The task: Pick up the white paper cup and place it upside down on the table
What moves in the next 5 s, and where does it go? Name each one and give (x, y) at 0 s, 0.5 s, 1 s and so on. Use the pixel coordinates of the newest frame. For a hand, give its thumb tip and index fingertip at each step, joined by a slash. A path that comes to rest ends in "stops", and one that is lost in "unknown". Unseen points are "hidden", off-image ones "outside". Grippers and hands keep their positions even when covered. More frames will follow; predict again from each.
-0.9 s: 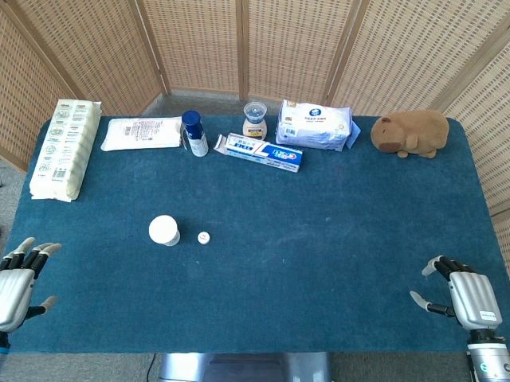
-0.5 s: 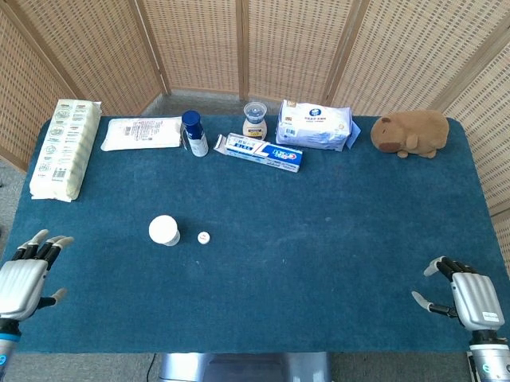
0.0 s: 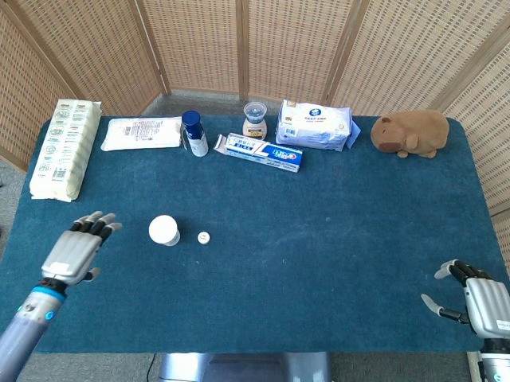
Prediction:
white paper cup: (164, 231) (164, 231) (164, 231) (165, 231) (169, 231) (168, 228) (161, 223) stops
left robot hand: (100, 270)/(122, 225) (137, 257)/(159, 215) (154, 251)/(175, 211) (160, 243)/(174, 219) (165, 241)/(173, 219) (163, 243)/(157, 215) (155, 244)/(154, 202) (149, 242)/(162, 203) (154, 240)/(172, 210) (162, 239)/(178, 217) (160, 239)/(176, 217)
right robot hand: (422, 294)/(435, 277) (427, 296)/(442, 279) (429, 296)/(443, 279) (427, 295)/(442, 279) (424, 294)/(438, 277) (422, 293)/(436, 276) (424, 294)/(438, 277) (427, 295)/(441, 278) (430, 295)/(445, 279) stops

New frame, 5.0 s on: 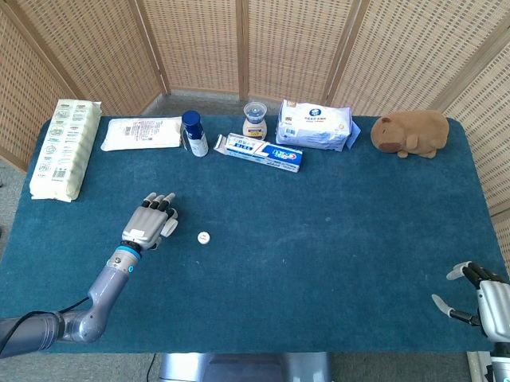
white paper cup: (159, 223) (158, 222) (155, 223) (170, 220) (189, 233) (197, 235) (203, 237) (203, 239) (200, 240) stops
left robot hand: (160, 239)/(176, 217) (157, 238)/(173, 216) (153, 238)/(168, 217) (171, 233)/(181, 209) (190, 244)/(196, 218) (198, 244)/(205, 220) (204, 244)/(210, 221) (204, 246)/(212, 222) (201, 247)/(203, 218) (183, 246)/(183, 204) (134, 262)/(137, 210)
right robot hand: (432, 295)/(447, 278) (432, 294)/(447, 278) (432, 294)/(447, 277) (430, 293)/(445, 276) (432, 294)/(447, 276) (435, 294)/(450, 277) (438, 294)/(453, 277) (440, 293)/(455, 277) (439, 292)/(454, 277) (433, 289)/(448, 273) (419, 287)/(433, 269)

